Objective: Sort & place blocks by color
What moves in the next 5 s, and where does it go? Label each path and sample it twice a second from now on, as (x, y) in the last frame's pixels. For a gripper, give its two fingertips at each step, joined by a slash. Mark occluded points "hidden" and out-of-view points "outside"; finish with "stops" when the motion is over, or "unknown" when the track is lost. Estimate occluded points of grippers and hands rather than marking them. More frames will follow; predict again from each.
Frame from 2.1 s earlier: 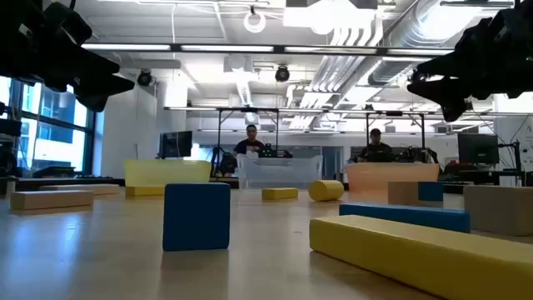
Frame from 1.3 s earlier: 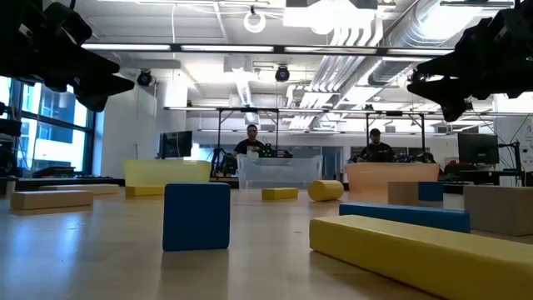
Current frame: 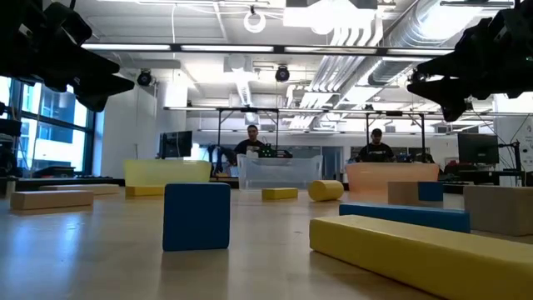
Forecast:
robot's right gripper: (416, 72)/(407, 89) (416, 72)/(407, 89) (416, 72)/(407, 89) (416, 72)/(407, 89) (416, 72)/(407, 89) (415, 67)/(407, 85) (409, 50)/(405, 68) (424, 80)/(431, 92) (424, 100)/(434, 109) (426, 130)/(441, 137) (425, 164)/(441, 164)

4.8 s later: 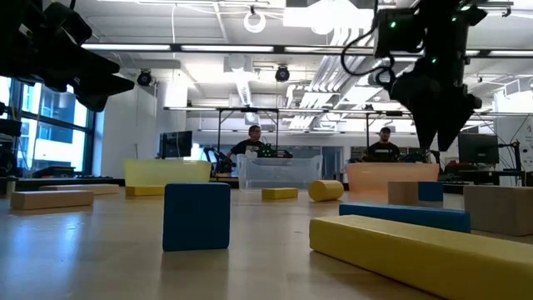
small blue cube: (431, 192) (431, 192) (424, 182) (418, 172) (389, 142) (365, 113) (369, 122) (378, 155) (384, 181) (385, 185) hidden
robot's left gripper: (133, 85)/(119, 71) (133, 85)/(119, 71) (134, 85)/(120, 73) (134, 84)/(120, 74) (134, 86)/(121, 71) (140, 89)/(136, 69) (141, 89)/(144, 72) (141, 89)/(144, 72) (141, 89)/(144, 71) (141, 83)/(144, 65) (129, 63)/(134, 49)
robot's right gripper: (424, 152)/(441, 154) (423, 185)/(439, 181) (417, 199)/(432, 195) (424, 196)/(431, 195) (377, 142)/(385, 142) (356, 113)/(363, 112) (364, 121)/(371, 120) (376, 161)/(383, 160) (384, 181)/(392, 180) (382, 181)/(394, 180) (381, 164)/(393, 162)

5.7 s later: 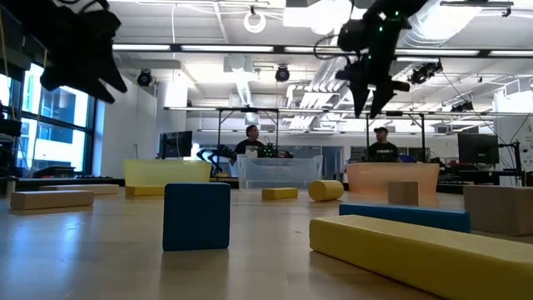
flat wooden plank block: (80, 190) (80, 190) (80, 190) (80, 190) (80, 190) (79, 190) (125, 155) (154, 138) (175, 127) (182, 144) (181, 159)
robot's left gripper: (115, 105)/(126, 96) (105, 140)/(120, 134) (94, 161)/(113, 159) (82, 177)/(103, 178) (67, 191)/(89, 196) (73, 193)/(83, 195) (130, 154)/(138, 154) (179, 113)/(185, 113) (185, 108)/(189, 109) (181, 146)/(183, 149) (178, 161)/(180, 163)
robot's right gripper: (356, 116)/(369, 118) (347, 104)/(360, 107) (348, 104)/(360, 107) (348, 104)/(360, 107) (349, 104)/(359, 107) (348, 104)/(357, 107) (341, 98)/(349, 105) (335, 90)/(346, 101) (328, 81)/(341, 93) (326, 76)/(341, 88) (326, 75)/(342, 87)

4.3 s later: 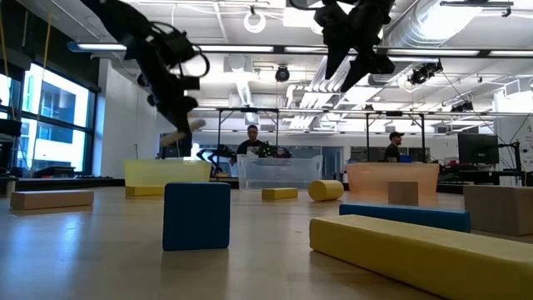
flat wooden plank block: (182, 133) (182, 157) (181, 161) hidden hidden hidden hidden hidden hidden hidden hidden
robot's left gripper: (184, 132)/(187, 134) (178, 160)/(180, 162) (175, 161)/(179, 165) (177, 147)/(182, 150) (189, 110)/(196, 108) (175, 93)/(181, 86) (176, 83)/(181, 73) stops
robot's right gripper: (327, 80)/(341, 91) (326, 76)/(342, 87) (324, 70)/(341, 83) (291, 21)/(306, 44) outside outside outside outside/(382, 45) (339, 36)/(388, 92) (355, 144)/(405, 178) (342, 137)/(387, 183)

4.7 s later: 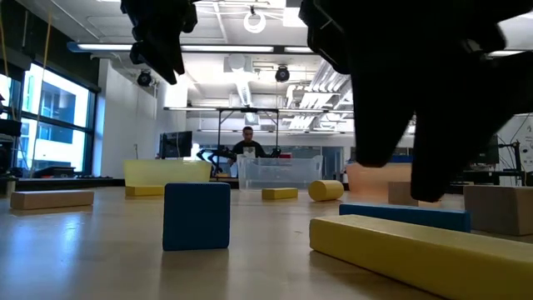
long yellow block: (431, 257) (431, 257) (430, 257) (429, 257) (450, 246) (461, 238) (462, 238) (367, 149) (289, 81) (284, 97) (276, 111)
robot's left gripper: (175, 83)/(181, 75) (175, 83)/(181, 75) (175, 84)/(181, 75) (175, 84)/(181, 75) (175, 84)/(182, 76) (175, 84)/(182, 76) (175, 84)/(182, 76) (175, 84)/(182, 75) (174, 87)/(181, 81) (174, 90)/(181, 86) (175, 90)/(181, 86)
robot's right gripper: (372, 167)/(420, 197) (336, 128)/(380, 178) (376, 224)/(416, 246) (391, 277)/(435, 287) (435, 284)/(464, 280) (437, 278)/(463, 272) (454, 269)/(468, 265) (323, 100)/(335, 107) (271, 79)/(278, 82) (273, 97)/(278, 98) (267, 109)/(271, 109)

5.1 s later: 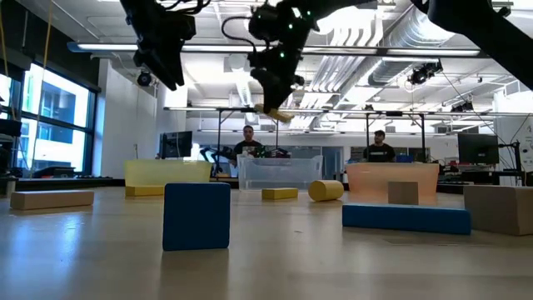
long yellow block: (274, 113) (283, 137) (292, 160) (292, 171) (290, 179) (288, 184) stops
robot's left gripper: (175, 90)/(181, 86) (174, 90)/(184, 85) (178, 87)/(191, 79) (179, 82)/(193, 70) (155, 88)/(175, 76) (106, 80)/(132, 66) (14, 74)/(48, 62) outside outside outside outside
robot's right gripper: (267, 114)/(271, 114) (280, 157)/(283, 156) (287, 167)/(290, 166) (286, 166)/(290, 165) (278, 145)/(281, 145) (273, 114)/(277, 115) (279, 112)/(283, 113) (282, 111)/(287, 114) (267, 99)/(272, 104) (262, 93)/(266, 99) (262, 91)/(266, 97)

